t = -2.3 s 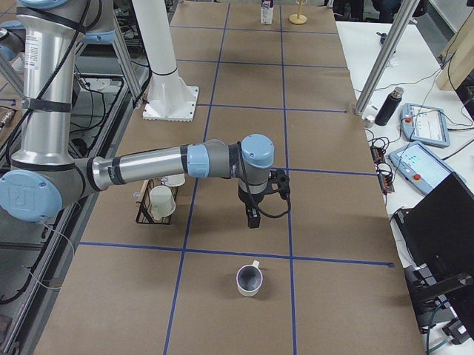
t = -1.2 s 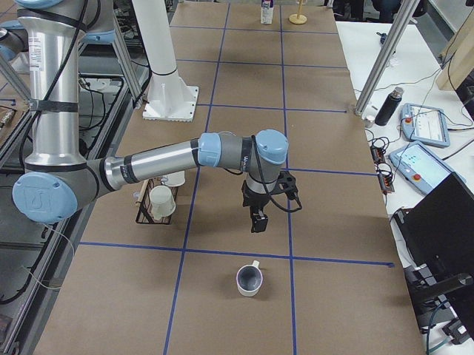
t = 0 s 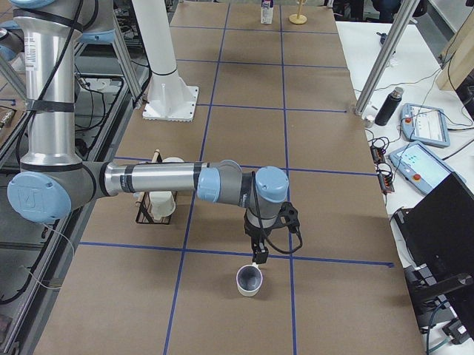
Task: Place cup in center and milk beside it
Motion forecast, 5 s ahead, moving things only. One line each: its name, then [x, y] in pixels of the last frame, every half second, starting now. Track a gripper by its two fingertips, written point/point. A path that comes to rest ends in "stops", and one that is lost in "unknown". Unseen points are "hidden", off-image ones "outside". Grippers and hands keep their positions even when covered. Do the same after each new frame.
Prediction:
white mug with dark interior: [250, 280] [250, 280] [250, 280] [249, 280] [246, 282] [253, 243] [264, 185] [275, 127] [269, 104] [258, 91] [259, 96]
robot's right gripper: [249, 234]/[256, 260] [249, 265]/[256, 292] [245, 275]/[250, 303] [243, 282]/[246, 305] [245, 292]/[245, 294] [259, 278]/[259, 279] [287, 212]/[287, 214] [284, 128]/[284, 129] [266, 88]/[266, 88] [260, 92]/[261, 92] [261, 96]/[262, 97]

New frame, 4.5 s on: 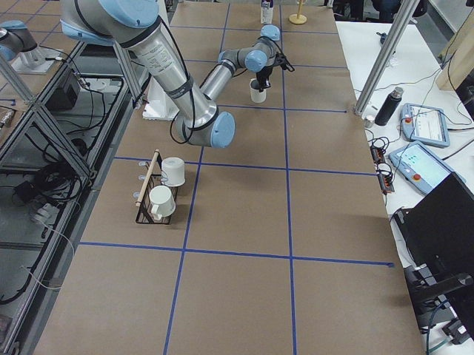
white mug with dark interior: [258, 91] [259, 96] [261, 101] stops
robot's left gripper: outside/[265, 5] outside/[264, 5] outside outside outside outside outside outside outside stops
robot's right gripper: [260, 91]/[261, 92] [261, 96]/[262, 97] [261, 96]/[262, 98] [262, 89]/[269, 100] [262, 89]/[270, 102] [262, 89]/[270, 102] [262, 89]/[269, 102] [262, 90]/[270, 103] [262, 90]/[270, 104] [271, 100]/[278, 116] [273, 116]/[281, 135]

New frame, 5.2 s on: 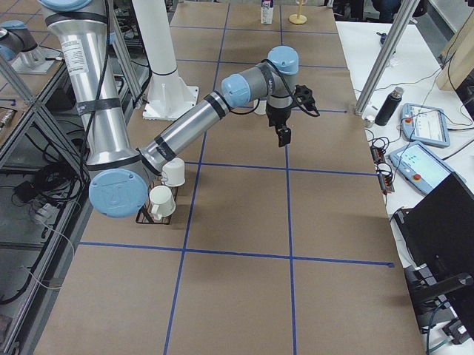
blue and white milk carton: [267, 11] [274, 11] [280, 15] [273, 39] hidden hidden hidden hidden hidden [277, 81] [277, 81]
robot's left gripper: outside/[264, 2] outside [278, 2]/[278, 4] [269, 34]/[269, 37] [269, 62]/[269, 67] [273, 70]/[274, 74] [276, 60]/[277, 68] [273, 13]/[270, 21] outside outside outside
robot's right gripper: [272, 127]/[281, 146] [272, 137]/[282, 156] [270, 140]/[279, 160] [270, 142]/[279, 162] [270, 142]/[279, 162] [270, 142]/[279, 162] [270, 141]/[280, 161] [271, 146]/[281, 166] [267, 158]/[275, 179] [268, 164]/[275, 185] [267, 164]/[274, 186]

